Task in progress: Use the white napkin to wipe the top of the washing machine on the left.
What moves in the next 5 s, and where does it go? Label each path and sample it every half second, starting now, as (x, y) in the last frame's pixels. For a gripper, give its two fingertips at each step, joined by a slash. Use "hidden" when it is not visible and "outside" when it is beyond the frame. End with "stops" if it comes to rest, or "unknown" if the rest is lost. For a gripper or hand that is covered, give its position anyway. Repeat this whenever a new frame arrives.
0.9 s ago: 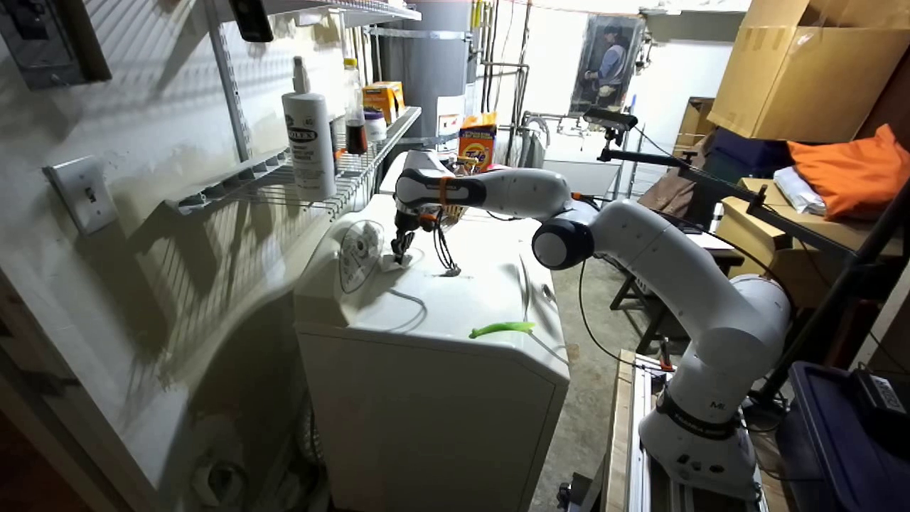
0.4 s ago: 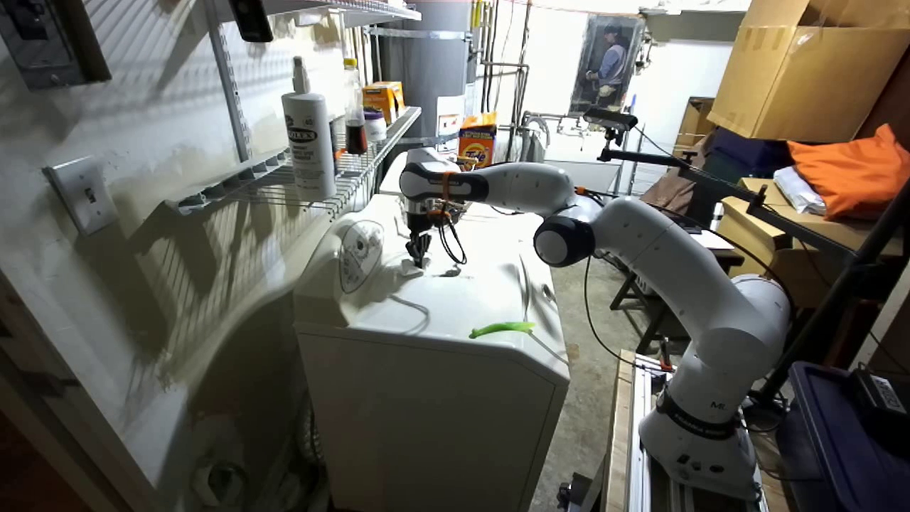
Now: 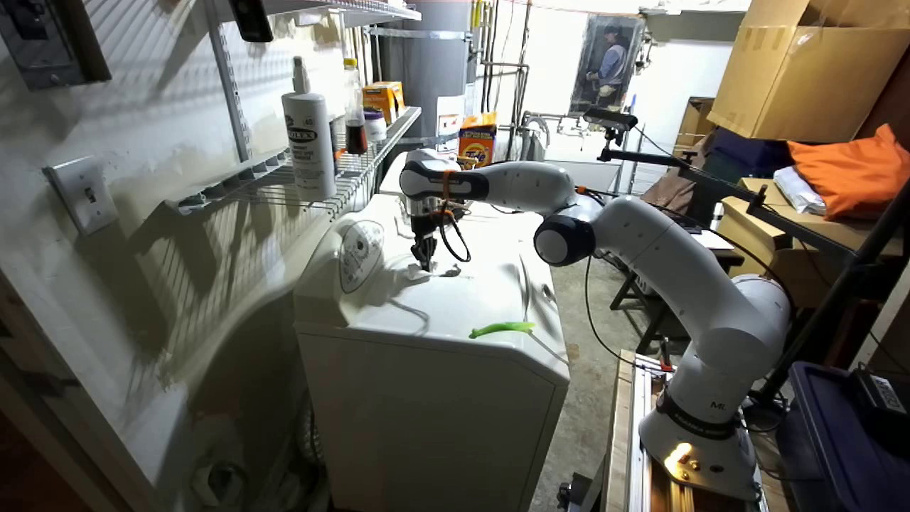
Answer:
white napkin: (419, 273) (431, 273) (428, 276) (423, 278) (413, 264) (409, 250) (415, 240) stops
gripper: (428, 272)/(427, 272) (441, 273)/(441, 274) (450, 274)/(449, 274) (435, 276)/(435, 277) (420, 262)/(420, 262) (417, 243)/(416, 243) (426, 229)/(425, 229) (433, 231)/(432, 231) (436, 230)/(425, 233) (433, 223)/(412, 230) (438, 230)/(418, 238)

